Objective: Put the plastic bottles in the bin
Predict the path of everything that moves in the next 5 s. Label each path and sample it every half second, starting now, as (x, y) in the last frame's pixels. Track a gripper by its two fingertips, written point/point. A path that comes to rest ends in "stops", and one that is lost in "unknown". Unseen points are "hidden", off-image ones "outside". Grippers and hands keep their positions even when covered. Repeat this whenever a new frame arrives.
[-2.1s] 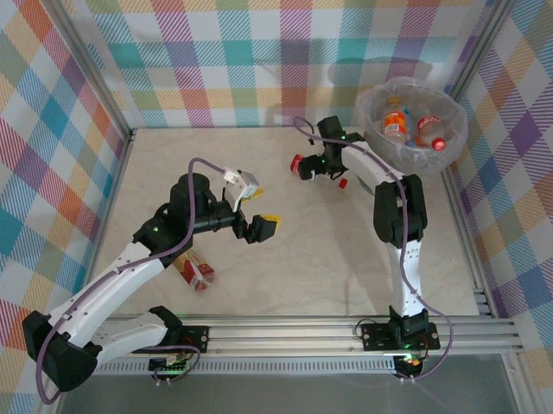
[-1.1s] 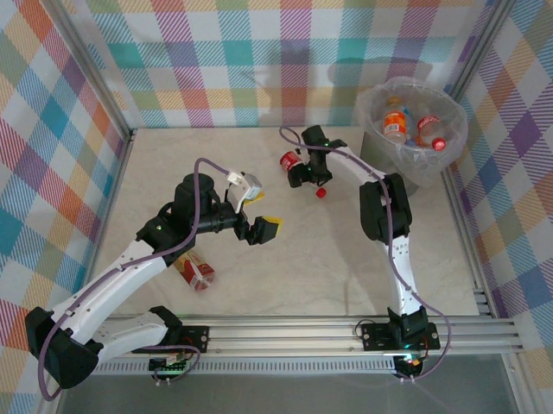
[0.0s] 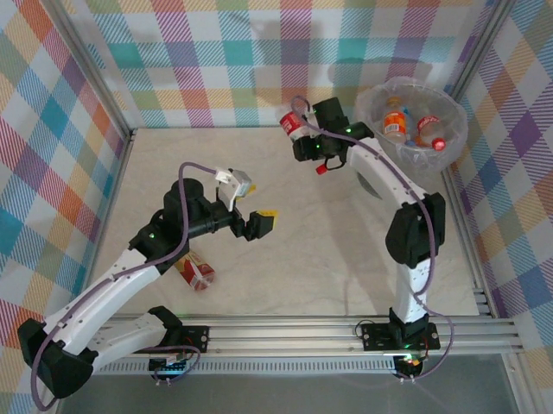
clear bottle with red label and red cap: (300, 138) (318, 105) (389, 110) (417, 113) stops
robot's left gripper: (256, 188)/(277, 213) (244, 181)/(269, 201) (248, 182)/(272, 203) (251, 184)/(274, 205) (250, 185)/(274, 205) (250, 184)/(274, 204) (250, 184)/(274, 205) (250, 184)/(274, 205) (250, 185)/(273, 206) (221, 187)/(252, 194) (172, 234)/(207, 225)
robot's right gripper: (299, 152)/(314, 148) (317, 125)/(335, 122) (389, 120)/(410, 122) (406, 131)/(428, 136) (413, 122)/(441, 130) (413, 120)/(440, 128) (417, 115)/(435, 121) (415, 117)/(429, 121) (412, 112)/(430, 117) (395, 126)/(416, 132) (335, 185)/(352, 184)

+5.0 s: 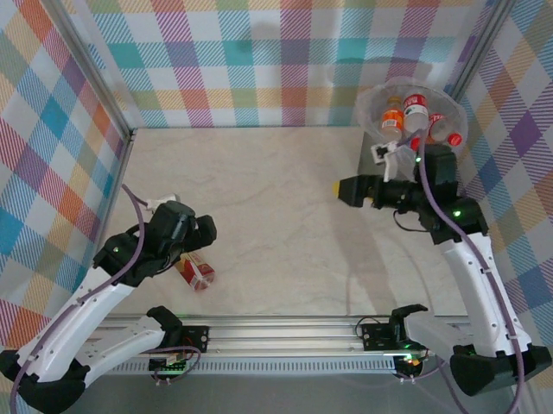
bottle with red and gold label: (191, 267) (191, 267) (191, 267) (195, 261) (200, 254) (215, 239) (236, 227) (242, 224) (249, 219) (276, 199) (329, 141)
robot's left gripper: (172, 235)/(207, 225) (168, 273)/(197, 256) (178, 275)/(197, 254) (181, 265)/(194, 245) (188, 255)/(197, 242) (205, 234)/(213, 222) (230, 224)/(238, 211) (233, 225)/(241, 212) (233, 225)/(245, 203) (238, 196)/(253, 179) (241, 175)/(258, 186)
robot's right gripper: (334, 186)/(351, 185) (294, 229)/(309, 223) (283, 235)/(300, 229) (279, 237)/(296, 231) (277, 237)/(296, 232) (266, 230)/(285, 232) (244, 232)/(265, 235) (242, 234)/(261, 236) (245, 232)/(259, 234) (279, 213)/(294, 215) (328, 167)/(348, 165)

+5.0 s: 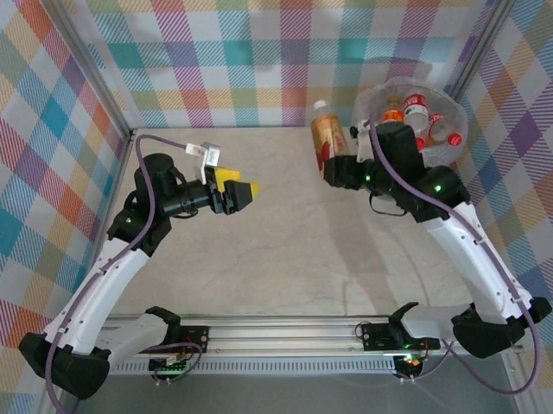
bottle with red and gold label: (329, 141) (374, 113) (378, 105) (388, 100) (387, 101) (383, 101) stops
robot's left gripper: (241, 175)/(258, 186) (246, 181)/(262, 201) (250, 187)/(265, 206) stops
robot's right gripper: (329, 166)/(349, 164) (366, 129)/(388, 133) (372, 112)/(390, 121) (382, 104)/(397, 116) (382, 98)/(400, 116) (384, 92)/(403, 109) (383, 87)/(403, 101) (382, 90)/(400, 99) (391, 91)/(408, 99) (388, 90)/(409, 101) (391, 89)/(414, 102)

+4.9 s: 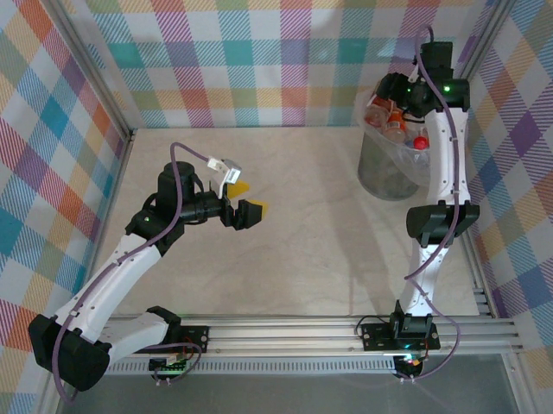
robot's left gripper: (250, 188)/(267, 206) (249, 188)/(266, 206) (248, 187)/(266, 206) (248, 187)/(266, 206) (248, 187)/(266, 206) (237, 179)/(259, 197) (216, 179)/(245, 191) (192, 203)/(224, 208) (178, 214)/(211, 214) (167, 215)/(198, 212) (170, 210)/(200, 207)
robot's right gripper: (386, 91)/(407, 102) (419, 85)/(442, 97) (421, 104)/(444, 114) (418, 111)/(438, 119) (423, 98)/(448, 108) (404, 110)/(439, 121) (377, 156)/(405, 161) (372, 196)/(398, 204) (379, 202)/(407, 211) (378, 198)/(407, 204) (363, 201)/(392, 201)

